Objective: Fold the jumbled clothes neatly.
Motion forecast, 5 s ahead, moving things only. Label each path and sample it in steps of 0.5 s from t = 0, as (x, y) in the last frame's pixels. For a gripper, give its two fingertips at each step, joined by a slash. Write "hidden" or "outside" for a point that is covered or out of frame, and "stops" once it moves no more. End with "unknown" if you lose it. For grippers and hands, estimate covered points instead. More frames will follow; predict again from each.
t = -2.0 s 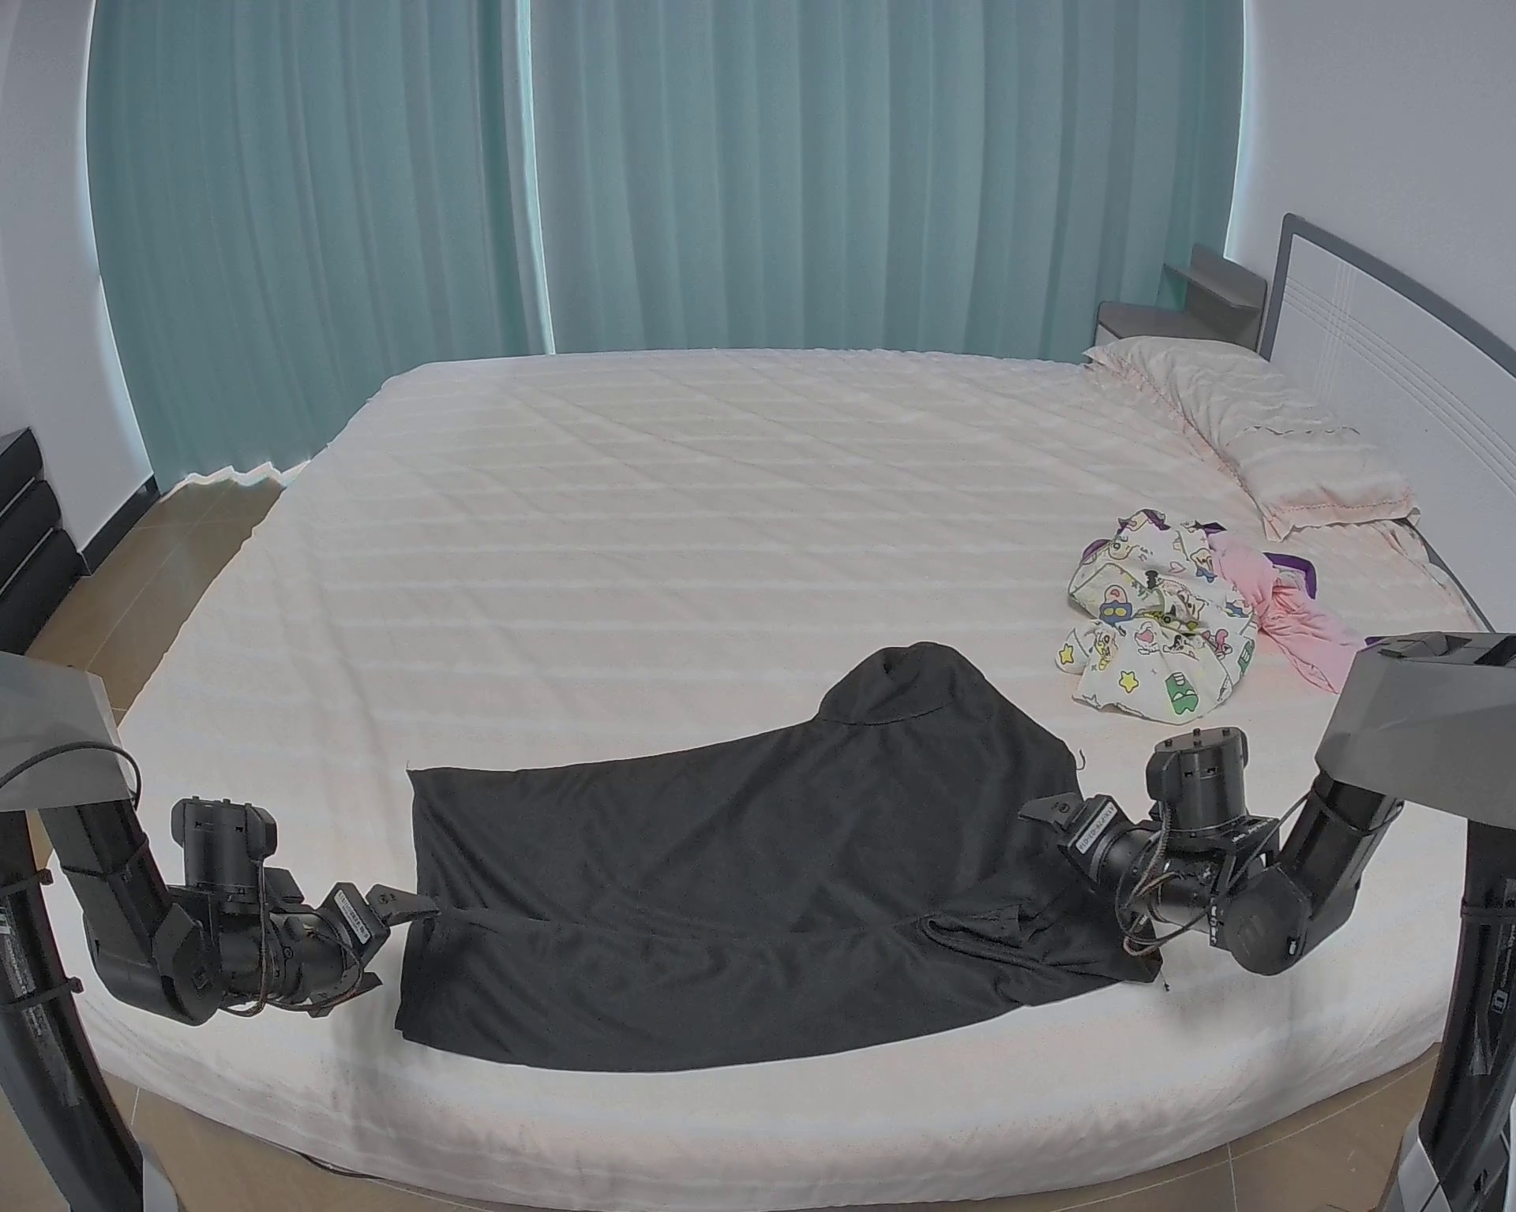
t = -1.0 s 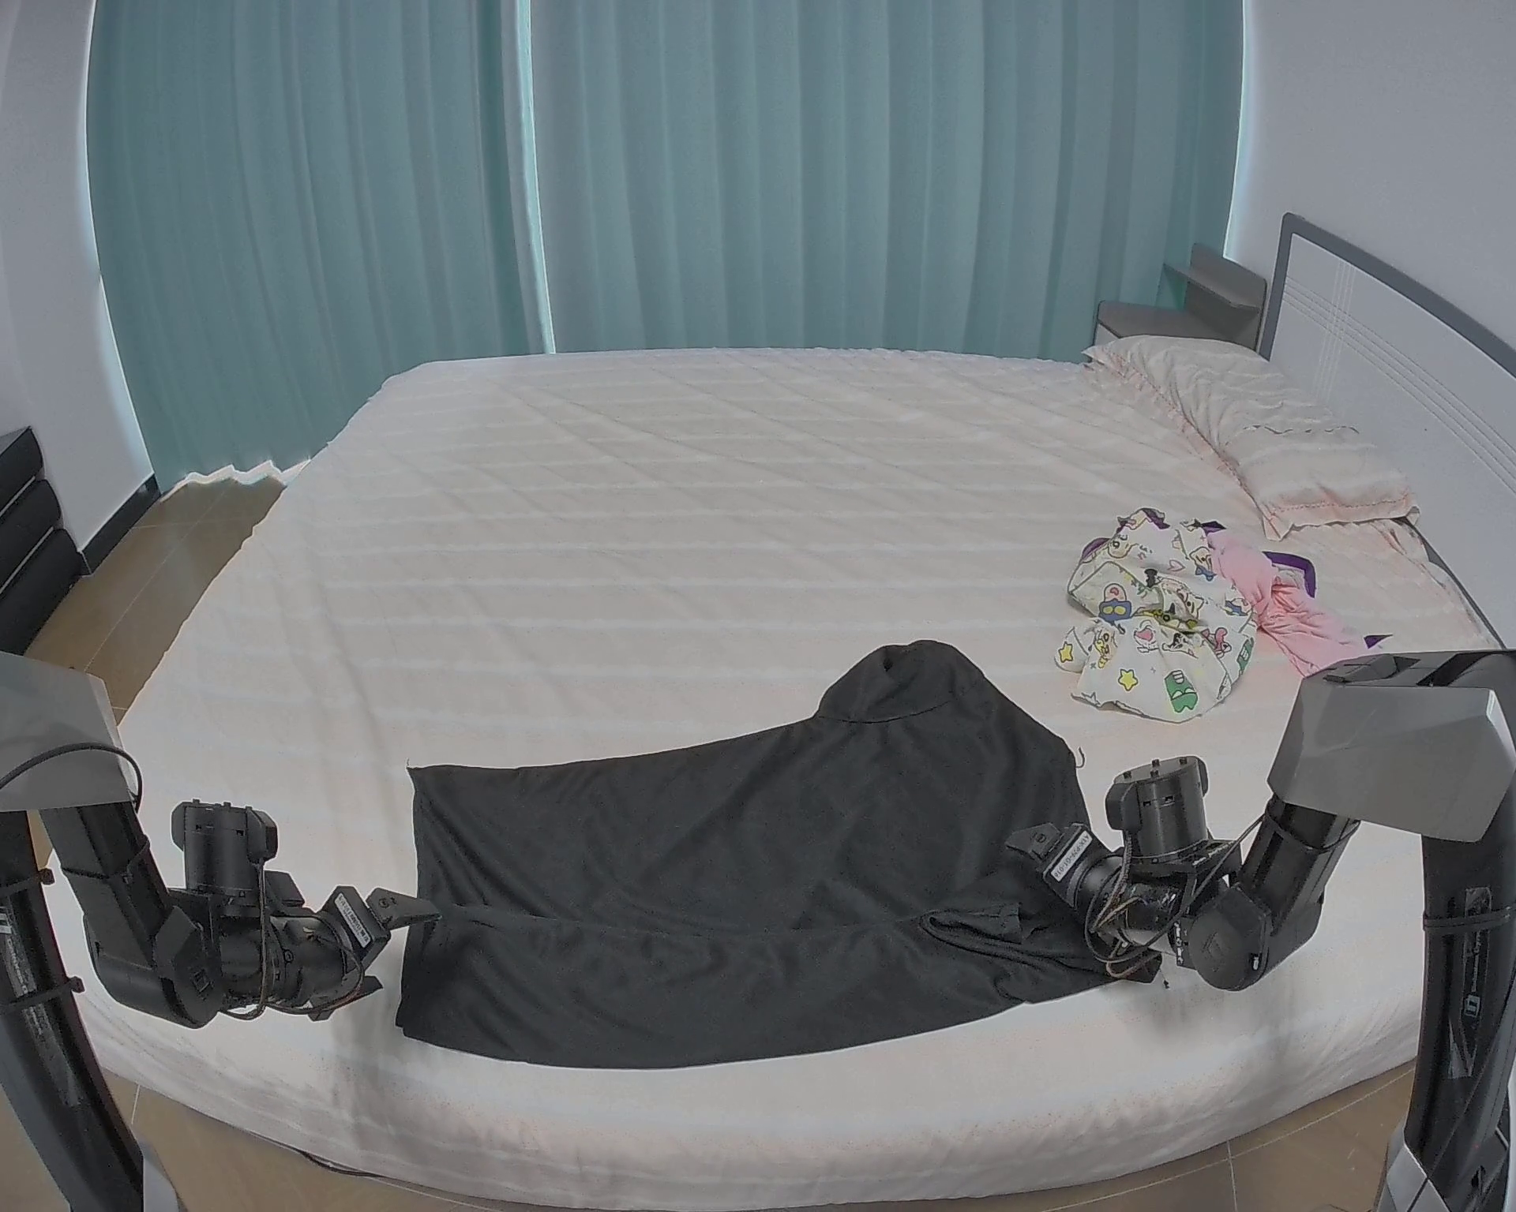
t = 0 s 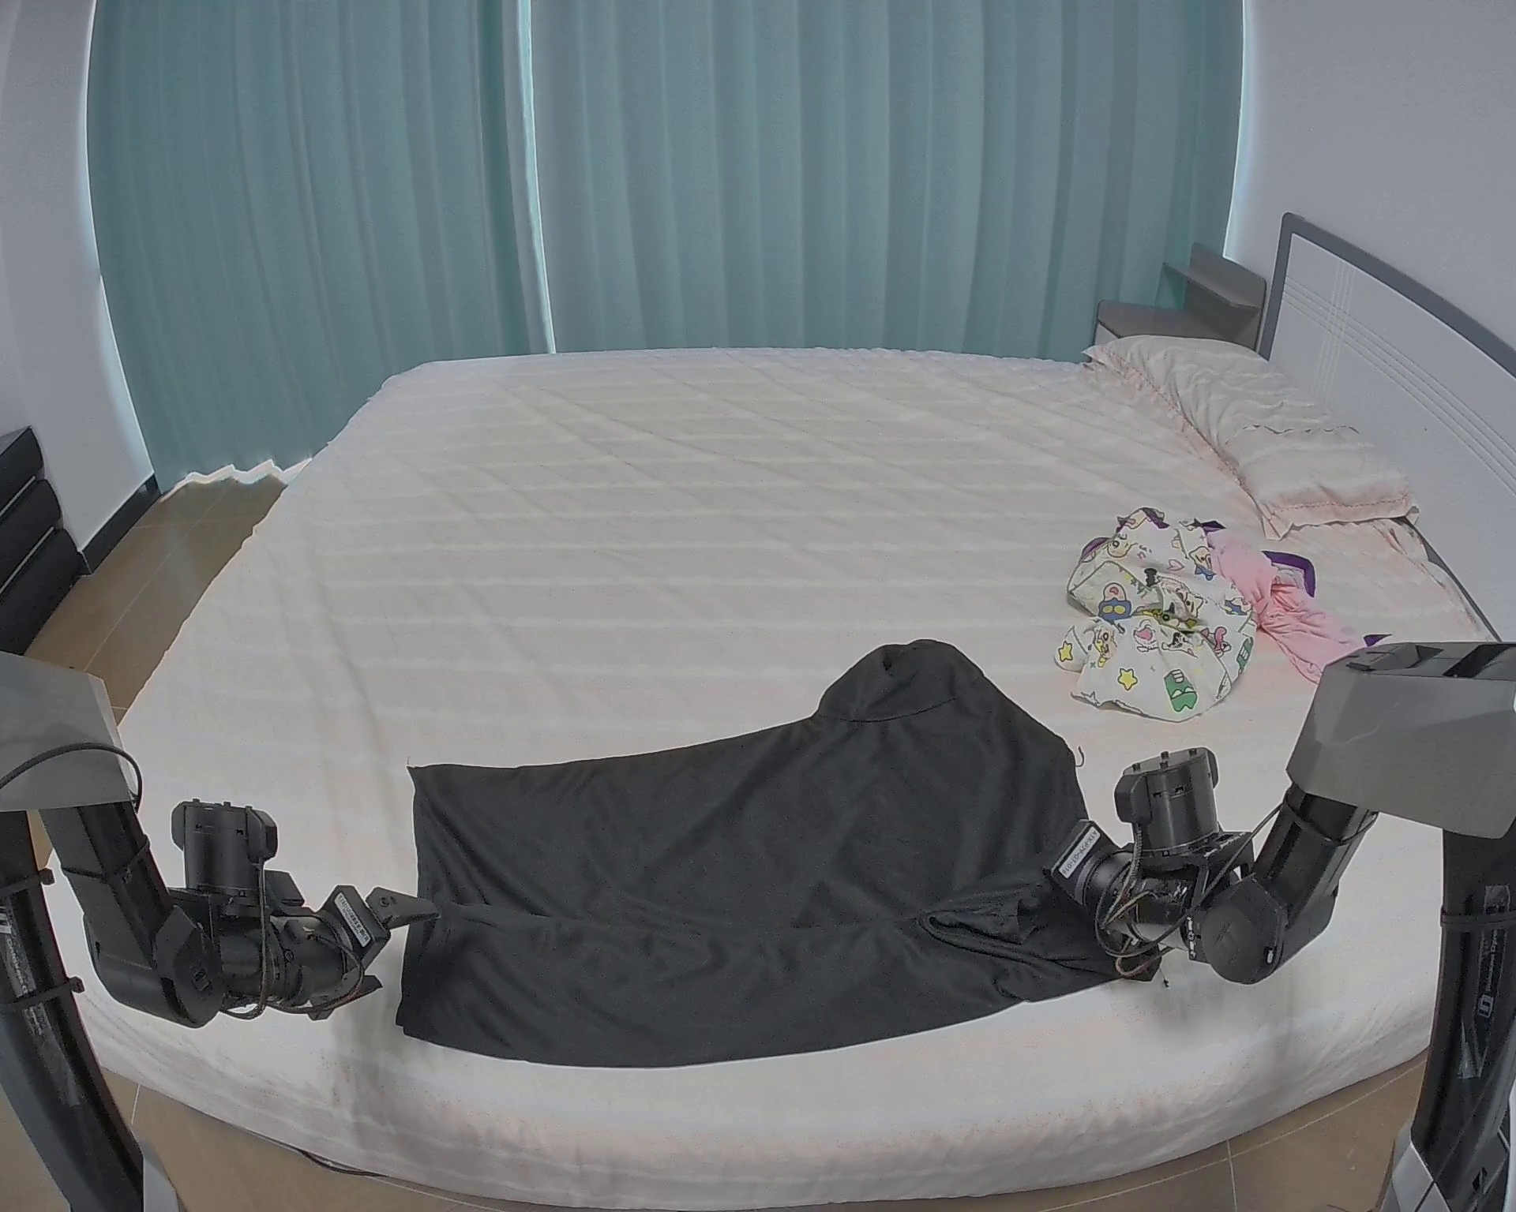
robot's right gripper: (1054, 871)/(1057, 874) (1069, 838)/(1073, 842) (1092, 821)/(1096, 824) (1104, 875)/(1110, 878) (1065, 920)/(1164, 964) (1055, 855)/(1137, 906) (1041, 857)/(1120, 887) (1049, 875)/(1125, 905) (1103, 883)/(1107, 885) (1130, 907)/(1135, 908) (1138, 951)/(1158, 957)

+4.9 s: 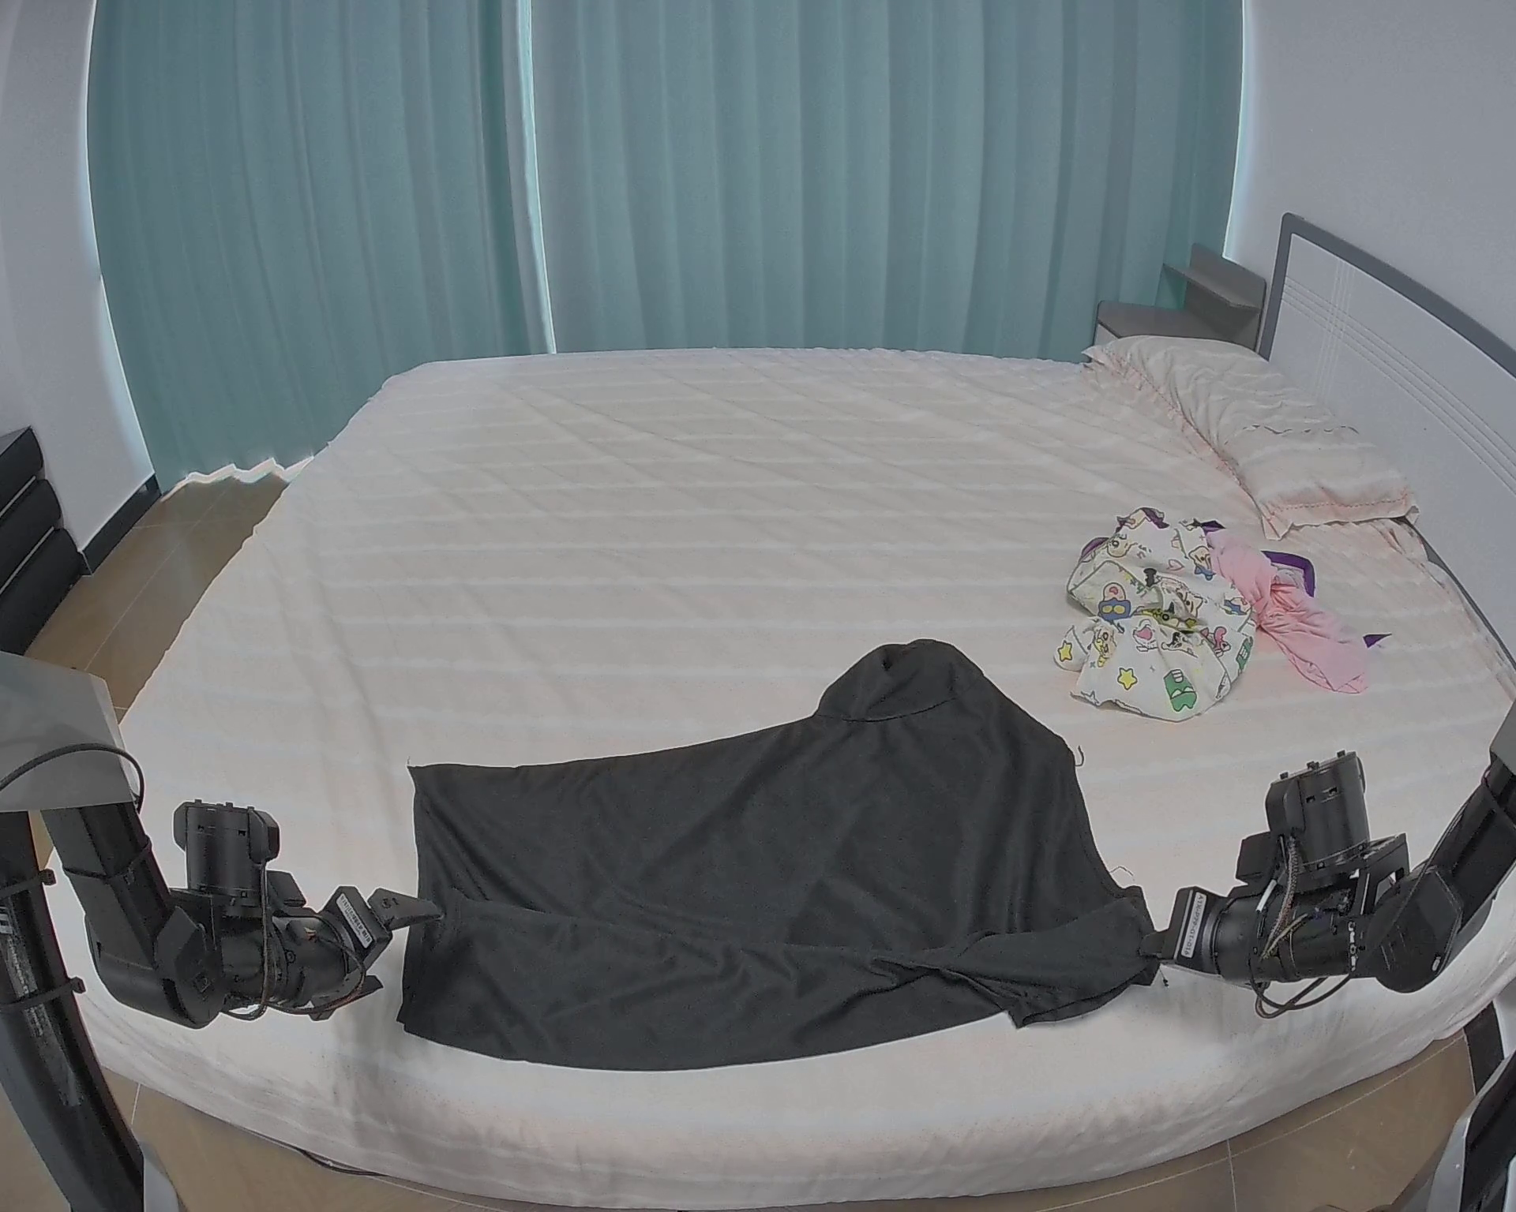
robot's left gripper: (377, 980)/(434, 913) (377, 980)/(434, 913) (377, 981)/(434, 914) (377, 981)/(434, 914) (377, 981)/(434, 914) (378, 981)/(434, 913) (381, 934)/(436, 876) (393, 991)/(468, 973) (418, 971)/(490, 948) stops
robot's right gripper: (1145, 942)/(1150, 944) (1099, 919)/(1183, 948) (1059, 889)/(1136, 921) (1092, 899)/(1096, 901) (1121, 880)/(1124, 883) (1105, 831)/(1155, 883) (1132, 846)/(1184, 906) (1120, 878)/(1175, 935) (1112, 881)/(1167, 937) stops

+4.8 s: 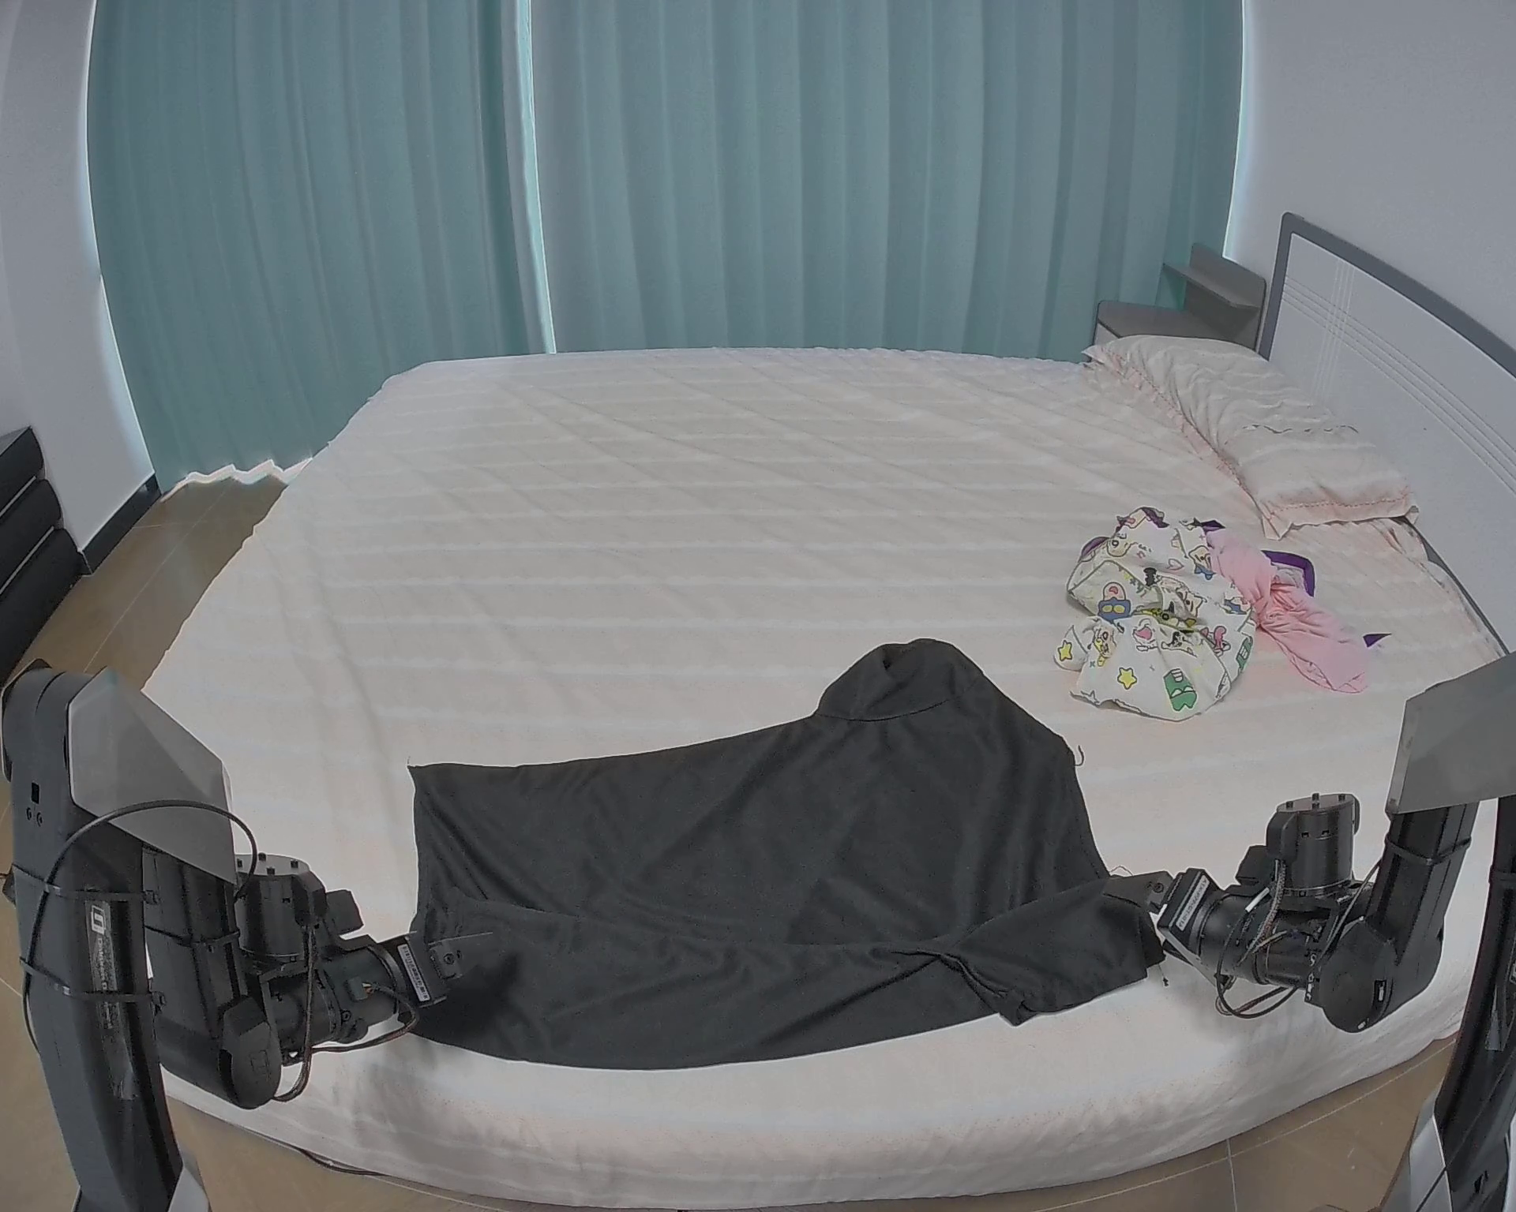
robot's left gripper: (415, 964)/(492, 940) (424, 975)/(460, 966) (413, 1003)/(418, 1002) (404, 1018)/(409, 1017) (354, 980)/(433, 955) (419, 937)/(494, 909) (414, 919)/(495, 897) (423, 931)/(502, 911) (452, 940)/(457, 939) (429, 919)/(433, 917) (424, 912)/(428, 911)
robot's right gripper: (1110, 886)/(1166, 941) (1110, 890)/(1167, 944) (1111, 891)/(1167, 946) (1112, 891)/(1168, 946) (1111, 891)/(1167, 946) (1107, 895)/(1164, 949) (1098, 904)/(1155, 955) (1095, 908)/(1153, 959) (1097, 895)/(1155, 946) (1091, 871)/(1157, 903) (1073, 858)/(1140, 880)

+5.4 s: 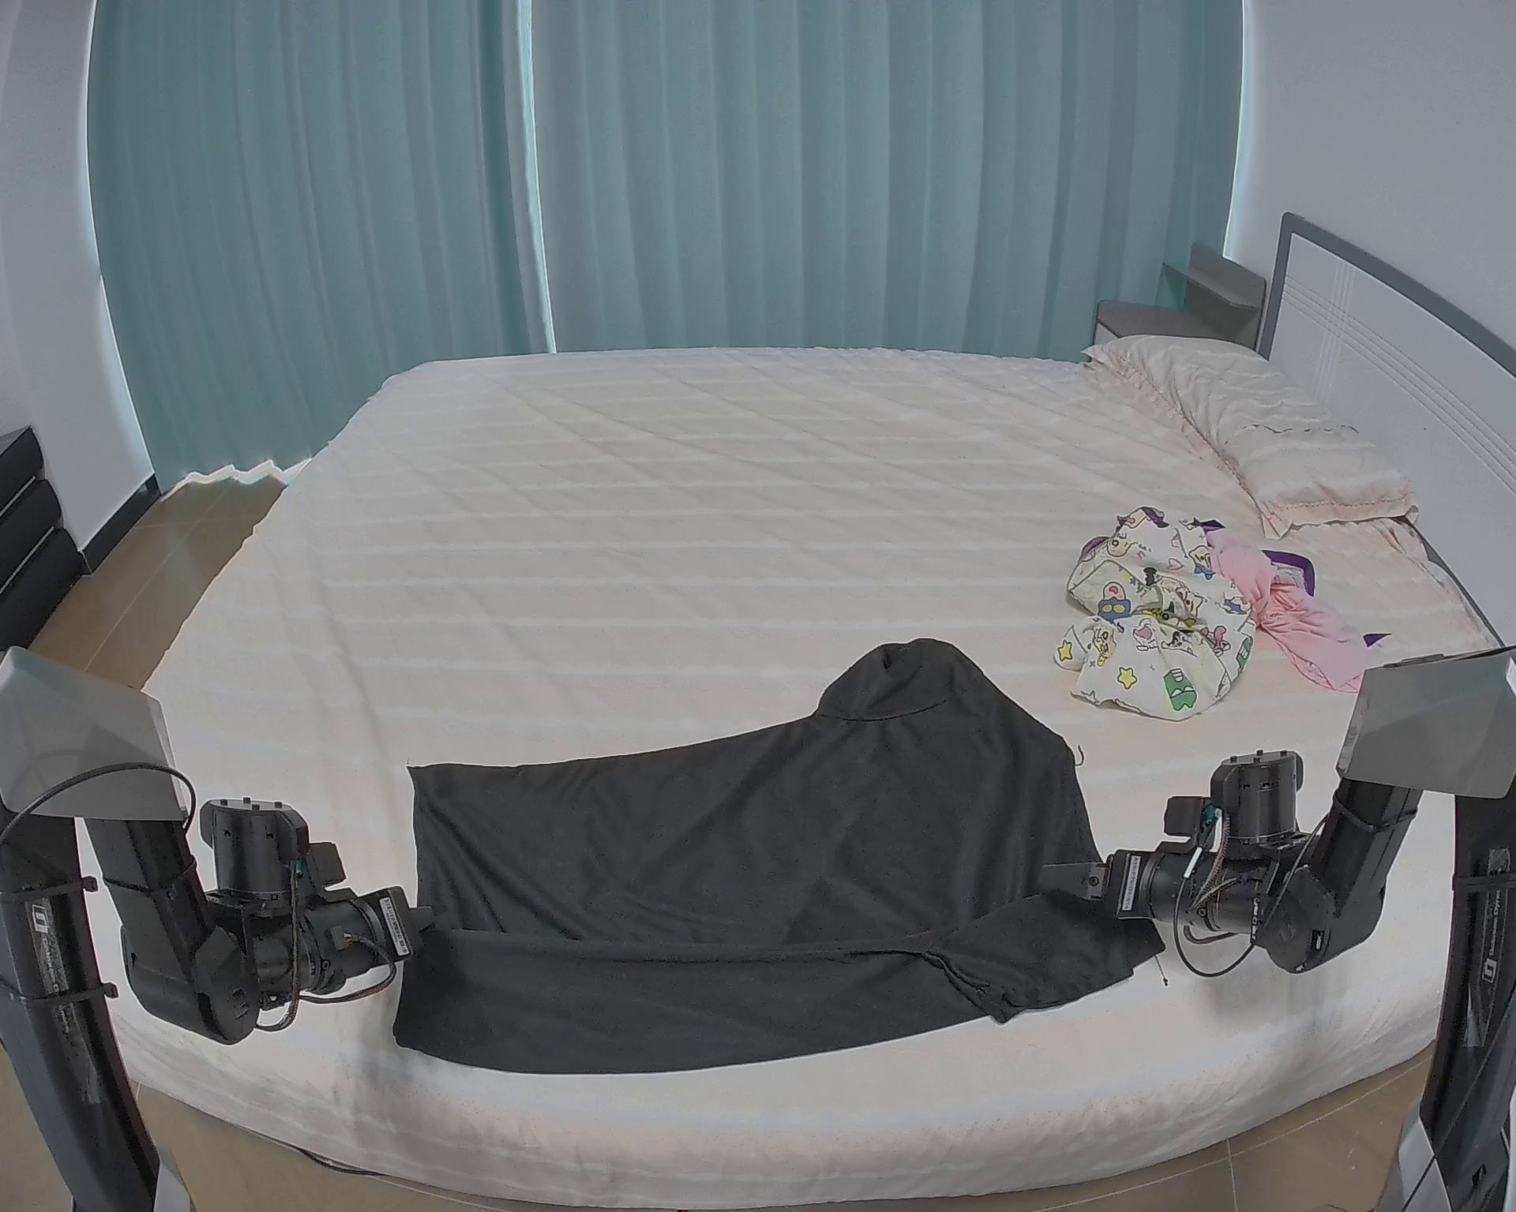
robot's left gripper: (424, 915)/(429, 914) (424, 916)/(429, 915) (416, 924)/(421, 923) (392, 938)/(397, 937) (377, 976)/(382, 976) (391, 1023)/(396, 1022) (382, 998)/(387, 997) (390, 972)/(395, 970) (410, 965)/(414, 964) (418, 960)/(422, 958) (415, 966)/(428, 962)
robot's right gripper: (1047, 868)/(1119, 872) (1059, 883)/(1092, 884) (1084, 865)/(1088, 865) (1105, 847)/(1109, 848) (1127, 834)/(1130, 834) (1141, 846)/(1144, 847) (1135, 834)/(1138, 835) (1117, 827)/(1120, 828) (1101, 815)/(1104, 816) (1095, 823)/(1099, 824) (1079, 833)/(1099, 838)

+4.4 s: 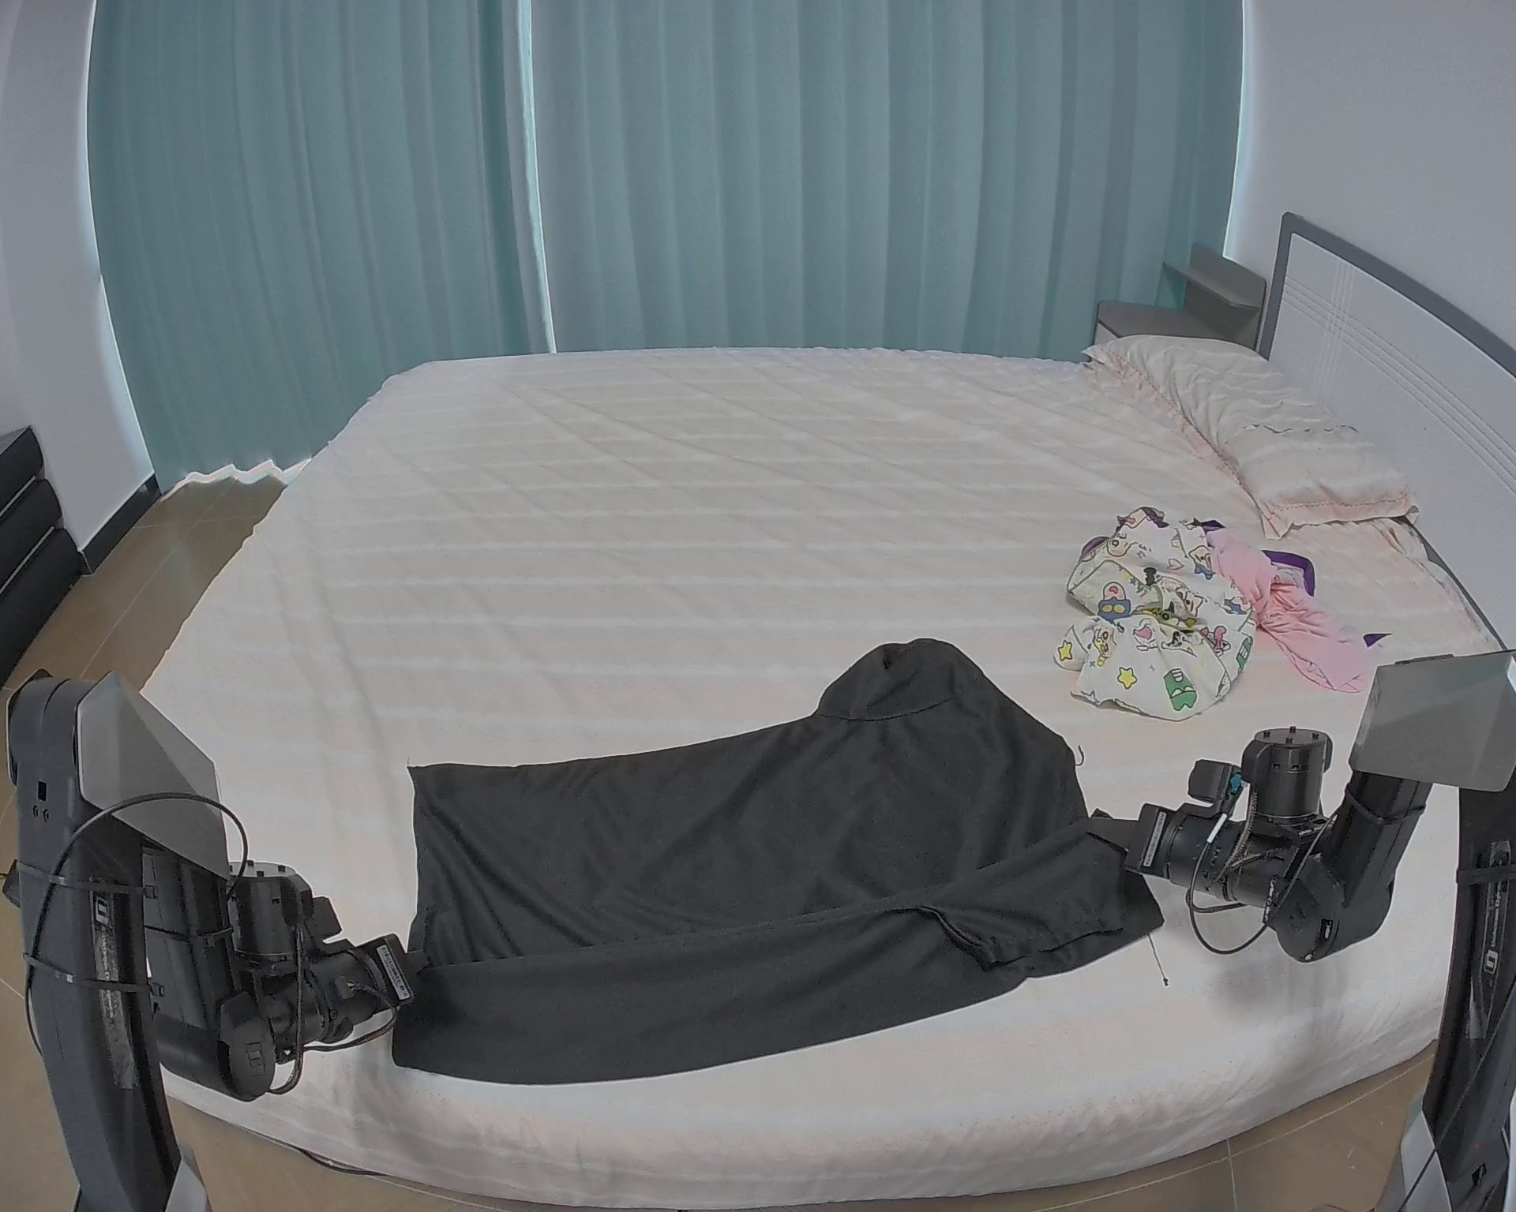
black T-shirt: (772, 876) (771, 876) (770, 876) (770, 876) (770, 876) (763, 895) (752, 926) (741, 957) stops
robot's left gripper: (416, 959)/(420, 958) (419, 965)/(424, 963) (384, 975)/(454, 938) (359, 955)/(418, 906) (349, 940)/(399, 879) (332, 920)/(373, 850) (333, 920)/(373, 850) (338, 925)/(380, 857) (328, 871)/(386, 823) (351, 865)/(415, 830) (370, 837)/(374, 835)
robot's right gripper: (1096, 821)/(1099, 822) (1088, 833)/(1093, 835) (1074, 811)/(1131, 836) (1138, 802)/(1179, 867) (1133, 828)/(1170, 898) (1131, 829)/(1168, 897) (1131, 832)/(1168, 900) (1131, 832)/(1168, 901) (1126, 834)/(1164, 902) (1122, 842)/(1162, 909) (1110, 847)/(1154, 909)

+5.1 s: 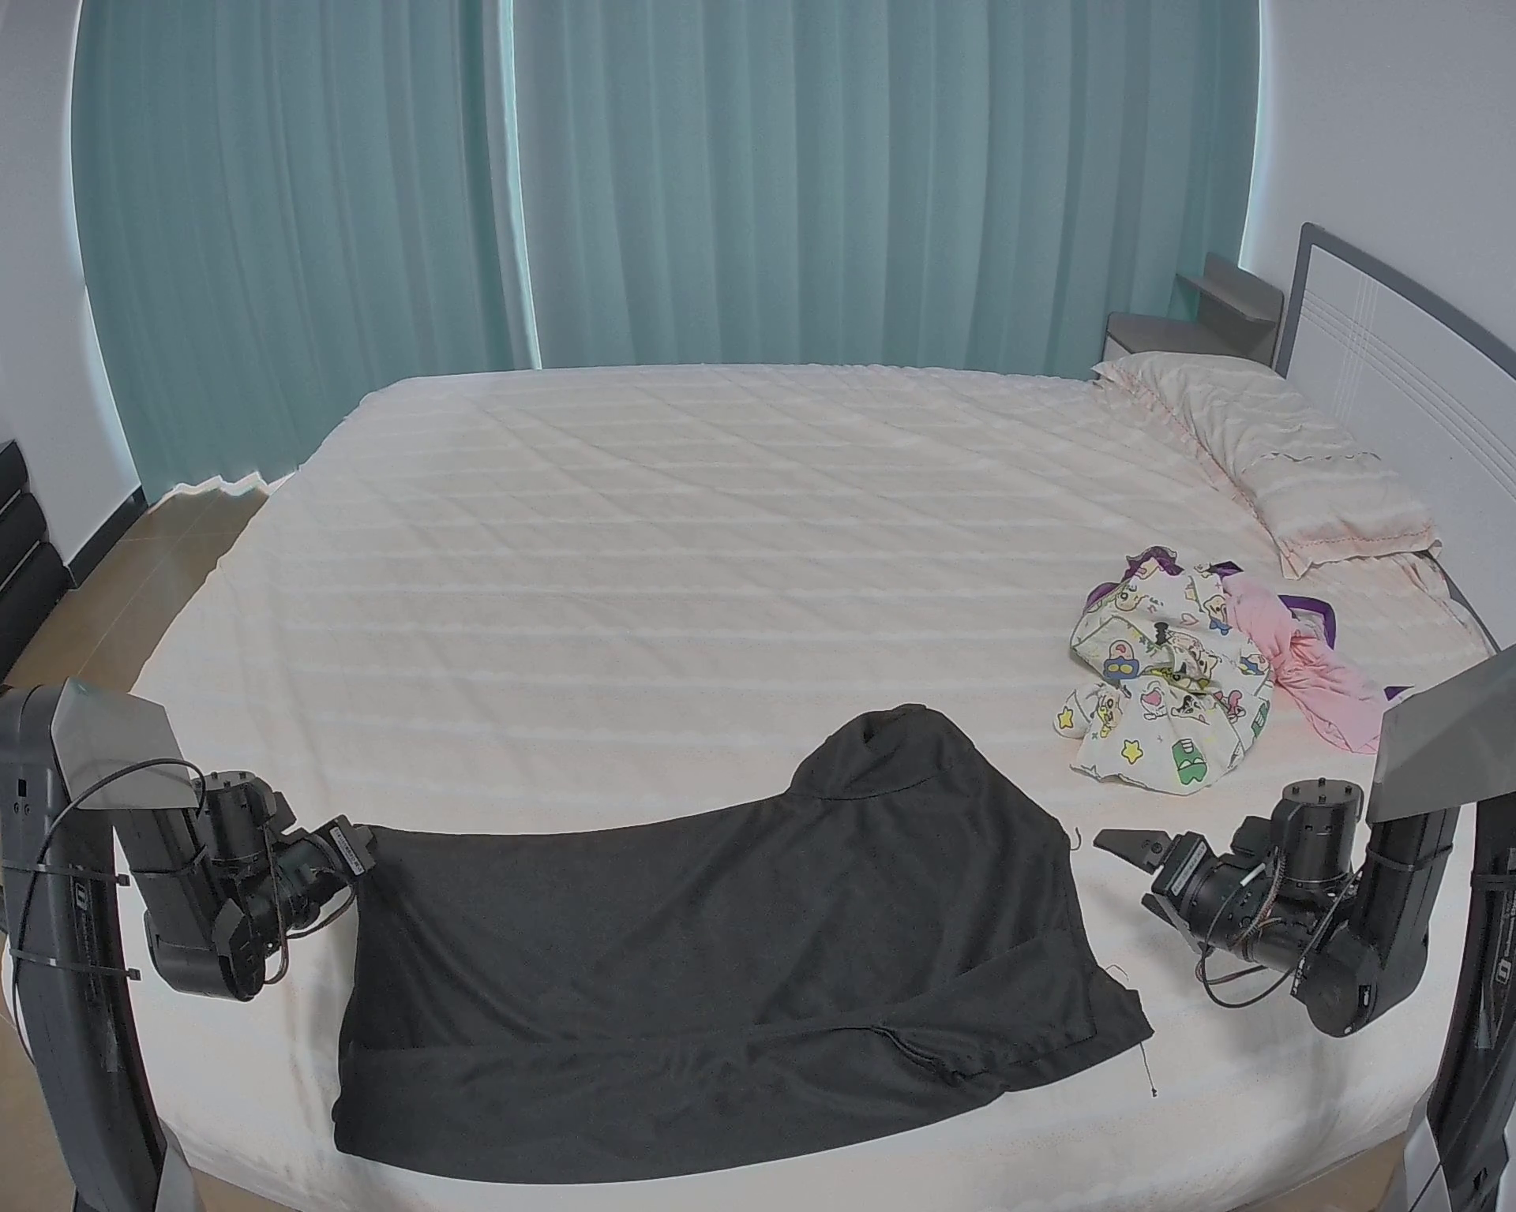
robot's left gripper: (365, 835)/(368, 833) (358, 835)/(362, 832) (362, 845)/(365, 842) (361, 848)/(364, 846) (355, 835)/(358, 832) (328, 815)/(331, 812) (330, 821)/(333, 818) (324, 827)/(327, 825) (303, 816)/(307, 814) (297, 838)/(301, 835) (300, 881)/(304, 879)
robot's right gripper: (1101, 836)/(1146, 896) (1023, 762)/(1088, 799) (938, 735)/(1012, 745) (921, 740)/(981, 747) (954, 719)/(960, 720) (965, 708)/(971, 710) (975, 715)/(980, 716) (993, 728)/(998, 730) (991, 701)/(996, 703) (1001, 725)/(1006, 727) (1031, 788)/(1036, 789)

